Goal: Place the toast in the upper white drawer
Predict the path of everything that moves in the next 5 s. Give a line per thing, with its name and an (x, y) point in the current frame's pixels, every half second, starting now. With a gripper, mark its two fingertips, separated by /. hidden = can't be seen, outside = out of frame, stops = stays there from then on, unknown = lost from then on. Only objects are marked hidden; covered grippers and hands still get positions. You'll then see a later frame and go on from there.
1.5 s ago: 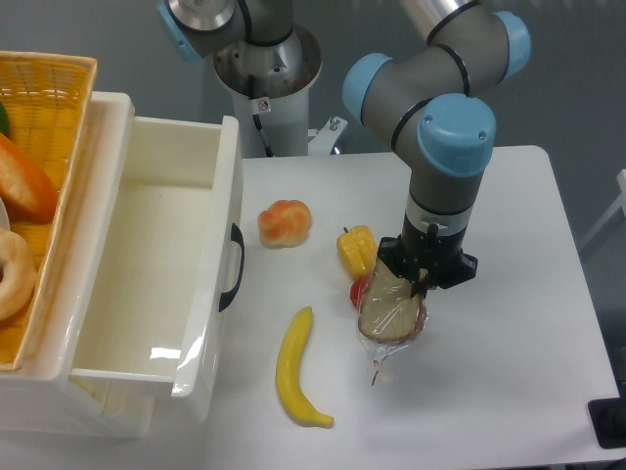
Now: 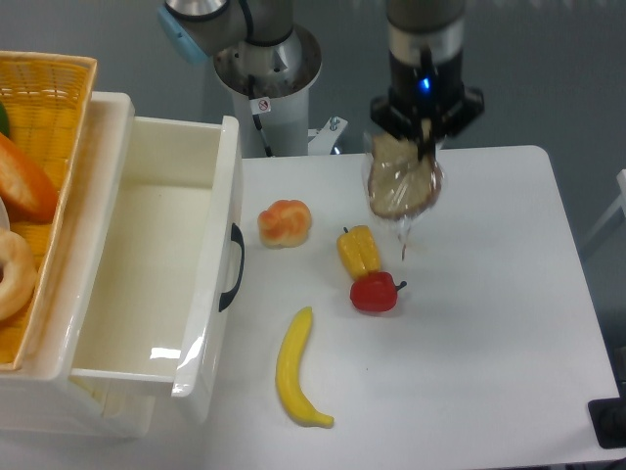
plastic-wrapped toast slice: (403, 177) (346, 148) (282, 158) (239, 182) (213, 199) (188, 215) (176, 222) (167, 228) (176, 230) (184, 233) (187, 232)
gripper: (430, 155)/(424, 155) (372, 113)/(365, 115) (305, 143)/(299, 144) (261, 170)/(254, 170) (240, 184)/(233, 184) (220, 197)/(213, 196) (210, 205)/(202, 204) (203, 213)/(192, 212) (212, 213)/(179, 208) (217, 212)/(173, 205) (274, 215)/(208, 211)

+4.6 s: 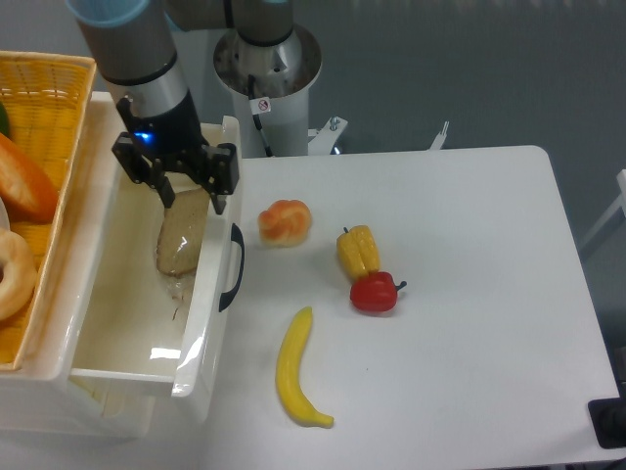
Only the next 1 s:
gripper: (220, 211)/(172, 203) (288, 218)/(222, 217) (369, 227)/(302, 230)

